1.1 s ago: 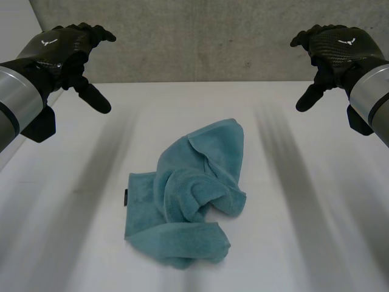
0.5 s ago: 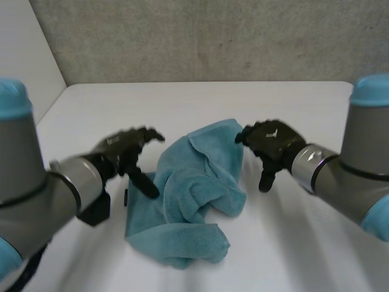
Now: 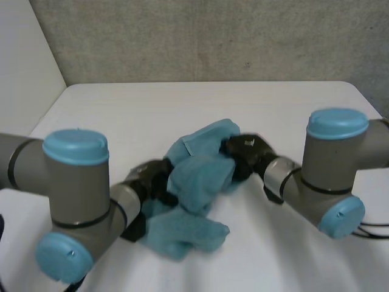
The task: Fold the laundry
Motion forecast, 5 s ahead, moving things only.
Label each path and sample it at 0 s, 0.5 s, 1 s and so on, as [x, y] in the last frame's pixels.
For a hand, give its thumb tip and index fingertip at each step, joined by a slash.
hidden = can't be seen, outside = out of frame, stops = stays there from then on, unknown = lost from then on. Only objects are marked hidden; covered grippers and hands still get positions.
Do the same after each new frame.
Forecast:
teal towel: [188, 192] [181, 106] [176, 168] [174, 168] [167, 169] [166, 170] [166, 170] [178, 168] [194, 166] [210, 164] [196, 38]
left hand: [174, 202]/[170, 167] [131, 102]/[137, 80] [127, 195]/[138, 152] [118, 216]/[131, 172] [89, 194]/[99, 157] [85, 206]/[96, 171] [88, 227]/[101, 191] [82, 210]/[94, 178] [74, 183]/[84, 158] [65, 156]/[74, 137] outside
right hand: [236, 177]/[223, 152] [264, 95]/[251, 67] [250, 179]/[237, 153] [252, 174]/[241, 149] [256, 172]/[244, 147] [256, 173]/[244, 148] [255, 175]/[243, 150] [272, 164]/[258, 140] [294, 150]/[278, 127] [316, 135]/[298, 114] outside

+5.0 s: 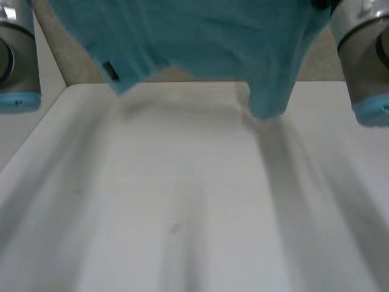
teal towel: [196, 38] [203, 150] [202, 159] [200, 164] stops
left hand: outside [74, 147]/[78, 128] [72, 158]/[76, 138] [71, 170]/[76, 151] [72, 179]/[78, 161] stops
right hand: outside [279, 201]/[258, 170] [271, 195]/[232, 151] [252, 183]/[210, 156] [247, 190]/[206, 164] [244, 191]/[205, 167] [246, 183]/[213, 161] [245, 179]/[214, 156] [242, 184]/[208, 158] [236, 185]/[205, 162] [236, 187]/[208, 169]

